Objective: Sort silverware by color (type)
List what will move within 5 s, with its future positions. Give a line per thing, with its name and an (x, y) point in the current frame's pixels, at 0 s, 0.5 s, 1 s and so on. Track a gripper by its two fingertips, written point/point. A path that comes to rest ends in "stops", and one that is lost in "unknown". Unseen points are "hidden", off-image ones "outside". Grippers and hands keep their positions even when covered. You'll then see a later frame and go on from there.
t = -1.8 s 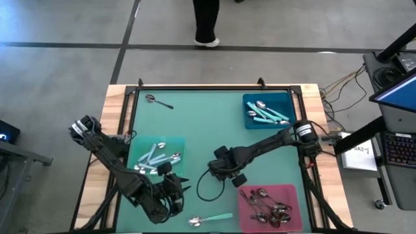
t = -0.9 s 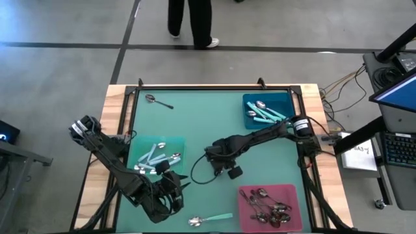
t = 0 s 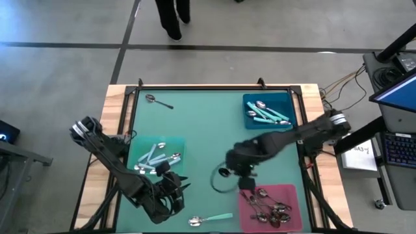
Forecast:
dark metal spoon: (237, 174) (259, 208) hidden hidden hidden hidden hidden hidden (263, 216) stops
spoon with mint green handle: (210, 219) (210, 219) (210, 219) (210, 219) (210, 219) (210, 219) (209, 211) (212, 196) (212, 172) (202, 146) (207, 140)
robot's left gripper: (188, 178)/(190, 183) (193, 194)/(194, 199) (196, 208)/(197, 213) (207, 220)/(206, 225) (209, 215)/(208, 224) (206, 214)/(205, 223) (203, 211)/(203, 212) (208, 199)/(208, 199) (208, 176)/(208, 176) (198, 151)/(198, 151) (207, 144)/(207, 144)
robot's right gripper: (236, 175)/(236, 175) (260, 210)/(260, 210) (266, 209)/(266, 205) (269, 214)/(269, 207) (269, 214)/(269, 207) (269, 214)/(268, 207) (269, 213)/(268, 207) (263, 208)/(262, 201) (244, 184)/(244, 178) (229, 153)/(230, 147) (215, 141)/(217, 135)

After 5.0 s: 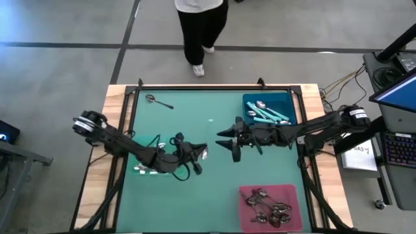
spoon with mint green handle: (207, 140) (213, 138) (217, 137) (219, 137) (243, 118) (268, 114) (272, 117) stops
robot's left gripper: (207, 144)/(207, 144) (214, 140)/(214, 140) (216, 141)/(216, 141) (220, 140)/(220, 140) (216, 137)/(219, 141) (184, 114)/(188, 118) (168, 104)/(170, 108) (167, 104)/(167, 108) (165, 102)/(165, 105) (164, 105)/(164, 108) (167, 104)/(167, 104)
robot's right gripper: (215, 141)/(217, 135) (214, 133)/(216, 126) (213, 133)/(214, 126) (213, 130)/(213, 129) (236, 109)/(237, 108) (257, 103)/(258, 102) (254, 104)/(259, 99) stops

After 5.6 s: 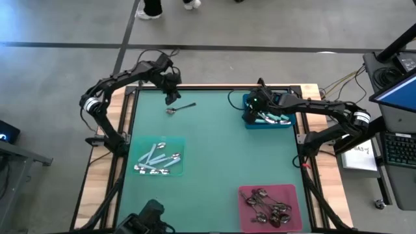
dark metal spoon: (179, 109) (179, 109) (179, 109) (180, 108) (188, 107) (202, 105) (210, 102) (214, 98) (218, 97) (221, 102) (225, 107)
robot's left gripper: (181, 97)/(181, 97) (176, 108)/(177, 110) (179, 109)/(180, 111) (180, 113)/(180, 113) (184, 108)/(184, 108) (200, 105)/(200, 105) (212, 105)/(212, 105) (214, 99)/(214, 99) (216, 98)/(216, 98) (220, 100)/(220, 100) (221, 99)/(221, 100)
robot's right gripper: (247, 108)/(250, 103) (247, 108)/(250, 103) (247, 108)/(250, 103) (247, 108)/(250, 103) (248, 110)/(252, 105) (238, 104)/(242, 100) (226, 102)/(229, 98) (220, 98)/(223, 94) (220, 95)/(223, 91) (220, 91)/(223, 87) (222, 90)/(222, 90)

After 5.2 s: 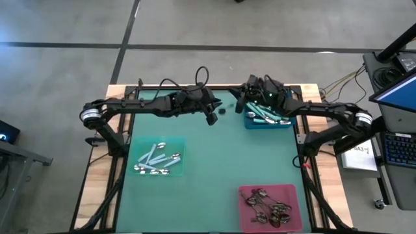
dark metal spoon: (226, 109) (237, 120) (237, 120) (237, 120) (237, 120) (236, 120) (236, 120) (235, 121) (233, 121) (234, 144) (255, 189)
robot's left gripper: (221, 100)/(221, 102) (213, 107)/(214, 110) (205, 111)/(206, 113) (197, 106)/(198, 109) (196, 105)/(196, 108) (194, 106)/(194, 109) (194, 106)/(194, 109) (194, 106)/(194, 109) (193, 106)/(194, 109) (187, 105)/(188, 107) (185, 100)/(186, 103)
robot's right gripper: (226, 87)/(226, 87) (233, 101)/(233, 101) (228, 112)/(231, 109) (230, 119)/(233, 116) (234, 119)/(237, 117) (233, 122)/(234, 121) (233, 123)/(234, 121) (233, 122)/(233, 122) (232, 118)/(232, 118) (230, 138)/(230, 138) (254, 192)/(254, 192)

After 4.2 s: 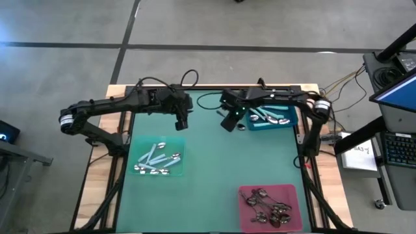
dark metal spoon: (232, 121) (235, 159) (262, 200) (267, 203) stops
robot's left gripper: (192, 107)/(192, 110) (186, 101)/(186, 104) (186, 100)/(187, 102) (184, 105)/(185, 107) (175, 110)/(176, 112) (162, 119)/(163, 121) (166, 123)/(167, 125) (170, 127)/(170, 129) (171, 130)/(171, 133) stops
robot's right gripper: (230, 120)/(230, 120) (238, 159)/(238, 159) (265, 202)/(265, 202) (272, 205)/(273, 202) (260, 196)/(261, 189) (254, 170)/(255, 164) (253, 160)/(254, 154) (257, 155)/(257, 149) (258, 155)/(258, 150) (258, 152)/(258, 147) (259, 151)/(259, 146)

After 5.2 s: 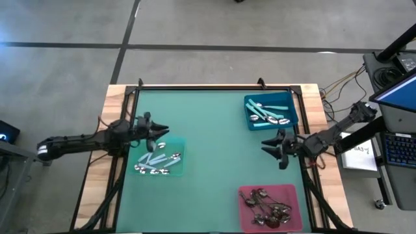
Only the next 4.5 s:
robot's left gripper: (169, 129)/(170, 131) (160, 118)/(161, 121) (155, 105)/(156, 107) (148, 97)/(149, 98) stops
robot's right gripper: (261, 149)/(261, 144) (268, 139)/(267, 134) (270, 114)/(271, 112) (276, 102)/(279, 100) stops

